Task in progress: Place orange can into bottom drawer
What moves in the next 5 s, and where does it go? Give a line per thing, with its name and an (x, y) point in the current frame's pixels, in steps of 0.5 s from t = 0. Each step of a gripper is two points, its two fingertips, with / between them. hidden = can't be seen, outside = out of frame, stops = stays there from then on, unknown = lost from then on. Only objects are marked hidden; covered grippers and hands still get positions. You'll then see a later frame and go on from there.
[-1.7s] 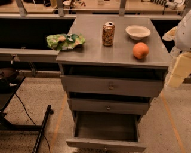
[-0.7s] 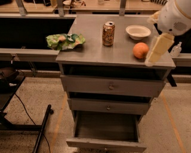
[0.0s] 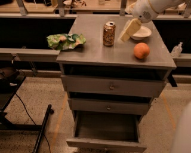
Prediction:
orange can: (108, 34) (108, 34) (108, 34) (108, 34) (108, 34) (108, 34) (109, 33) (113, 32) (120, 26) (124, 22) (126, 27)
robot gripper: (121, 41)/(126, 11) (114, 26)/(121, 5) (108, 21)/(117, 3) (104, 22)/(114, 6) (99, 27)/(110, 13) (98, 32)/(107, 20) (101, 33)/(107, 24) (107, 32)/(111, 24) (114, 27)/(118, 17) (118, 24)/(123, 13) (119, 30)/(124, 17)

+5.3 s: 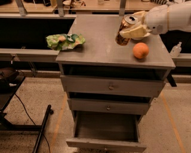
orange can: (126, 30) (127, 40) (127, 50) (130, 74) (129, 77) (127, 90) (127, 104) (124, 108) (118, 116) (112, 124) (108, 128)
robot gripper: (120, 33)/(125, 20) (121, 43)/(126, 29) (122, 54)/(127, 39) (126, 78)/(125, 64) (125, 81)/(124, 66) (122, 94)/(123, 79) (121, 108)/(124, 94) (119, 112)/(122, 98) (113, 119)/(116, 107) (107, 127)/(110, 115) (104, 130)/(106, 120)

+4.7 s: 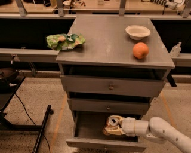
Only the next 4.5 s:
orange can: (110, 126) (108, 128) (105, 130) (103, 131) (101, 129) (100, 128) (100, 128) (101, 129) (103, 130) (103, 130)
robot gripper: (105, 129)/(108, 118) (103, 131)/(106, 121) (101, 133)/(104, 123) (98, 133)/(102, 124) (96, 131)/(100, 123) (95, 130)/(99, 122) (95, 130)/(99, 122) (95, 132)/(102, 120) (100, 136)/(112, 118) (105, 137)/(119, 118)

